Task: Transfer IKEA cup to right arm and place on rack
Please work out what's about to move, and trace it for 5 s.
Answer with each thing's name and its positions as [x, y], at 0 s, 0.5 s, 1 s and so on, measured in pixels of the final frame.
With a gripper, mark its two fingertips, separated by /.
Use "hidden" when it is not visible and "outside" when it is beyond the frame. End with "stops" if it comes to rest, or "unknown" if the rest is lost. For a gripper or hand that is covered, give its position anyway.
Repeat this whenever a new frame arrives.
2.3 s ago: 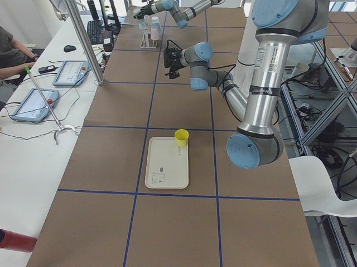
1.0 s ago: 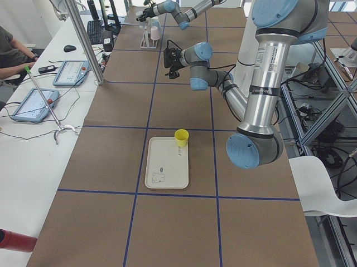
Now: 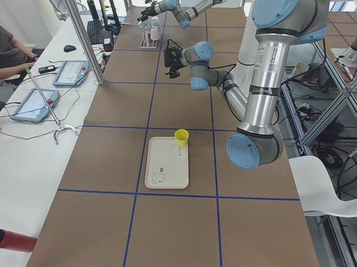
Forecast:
robot's left gripper: [166, 74]/[165, 58] [164, 76]/[164, 60] [160, 89]/[163, 75] [167, 109]/[172, 96] [169, 131]/[174, 118] [169, 139]/[174, 126] [170, 142]/[176, 130] [173, 144]/[179, 132] [175, 147]/[181, 134] [178, 148]/[184, 136] [181, 144]/[183, 141]
robot's right gripper: [139, 20]/[142, 14] [140, 9]/[143, 5] outside [154, 1]/[158, 7] [158, 7]/[163, 13] [160, 10]/[164, 16] stops

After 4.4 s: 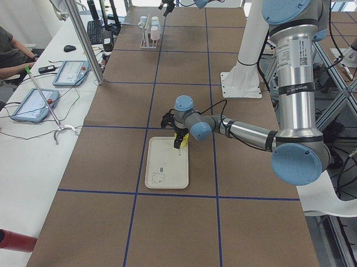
yellow cup: [182, 137] [184, 135] [185, 132] [174, 117] [156, 96] [144, 75] [145, 56] [146, 41] [150, 39] [155, 36] [161, 33]
robot's left gripper: [178, 148]/[183, 136] [180, 146]/[183, 140] [183, 139]/[183, 139] [173, 129]/[173, 129] [156, 102]/[156, 101] [145, 80]/[145, 79] [146, 58]/[146, 58] [150, 47]/[149, 46] [153, 44]/[153, 43] [159, 38]/[159, 38] [163, 36]/[162, 36]
robot's right gripper: [160, 11]/[165, 17] [160, 11]/[165, 17] [160, 11]/[165, 17] [161, 11]/[165, 18] [161, 13]/[165, 19] [161, 12]/[165, 19] [161, 12]/[165, 19] [159, 12]/[163, 21] [162, 17]/[165, 29] [163, 19]/[166, 31] [162, 20]/[166, 32]

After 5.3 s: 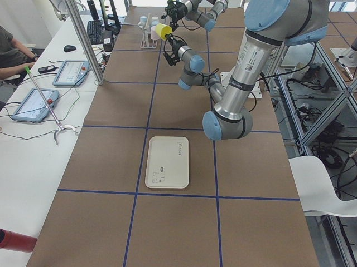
yellow cup: [163, 31] [165, 29] [167, 28] [168, 27] [169, 26] [169, 26] [169, 26] [163, 21] [153, 17] [143, 15] [139, 14]
robot's left gripper: [166, 36]/[166, 35] [169, 34]/[168, 33] [170, 32]/[170, 32] [171, 31]/[171, 31] [172, 30]/[172, 30] [172, 30]/[172, 30] [174, 34]/[170, 27] [175, 36]/[169, 26] [173, 37]/[168, 26] [170, 43]/[167, 29] [164, 47]/[163, 32]
robot's right gripper: [162, 20]/[166, 33] [162, 21]/[165, 33] [162, 21]/[165, 33] [162, 21]/[165, 33] [162, 21]/[165, 33] [162, 20]/[166, 33] [161, 22]/[164, 31] [157, 18]/[160, 27] [145, 13]/[147, 21] [136, 11]/[139, 14] [133, 10]/[136, 8]

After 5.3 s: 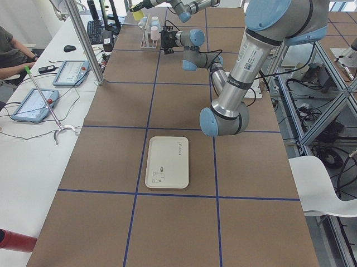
yellow cup: [137, 13] [137, 16] [136, 18] [137, 20] [139, 22] [140, 25] [141, 29] stops
robot's left gripper: [161, 49]/[160, 33] [159, 53]/[159, 37] [159, 55]/[159, 40] [159, 56]/[159, 40] [159, 56]/[159, 41] [159, 56]/[159, 41] [159, 57]/[159, 42] [159, 57]/[159, 42] [157, 54]/[158, 39] [147, 59]/[152, 46] [137, 76]/[146, 67]
robot's right gripper: [131, 12]/[135, 9] [129, 14]/[133, 10] [129, 19]/[132, 15] [131, 20]/[134, 16] [134, 22]/[136, 18] [136, 24]/[138, 20] [136, 25]/[138, 21] [136, 26]/[139, 20] [135, 14]/[138, 9] outside outside

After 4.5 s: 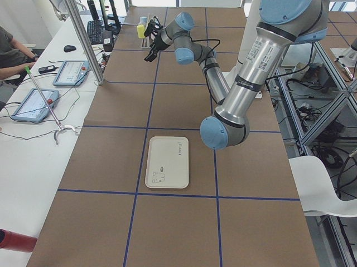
robot's left gripper: [146, 59]/[151, 47] [136, 78]/[145, 69] [128, 104]/[140, 95] [127, 117]/[138, 106] [126, 126]/[137, 114] [123, 144]/[134, 131] [126, 173]/[138, 157] [138, 189]/[148, 171] [143, 193]/[152, 175] [142, 192]/[151, 174] [140, 191]/[150, 173]
robot's right gripper: outside outside [165, 1]/outside [165, 2]/outside [167, 3]/outside [168, 4]/outside [170, 5]/outside [170, 5]/outside [171, 5]/outside [171, 7]/[170, 2] [172, 7]/[172, 2]

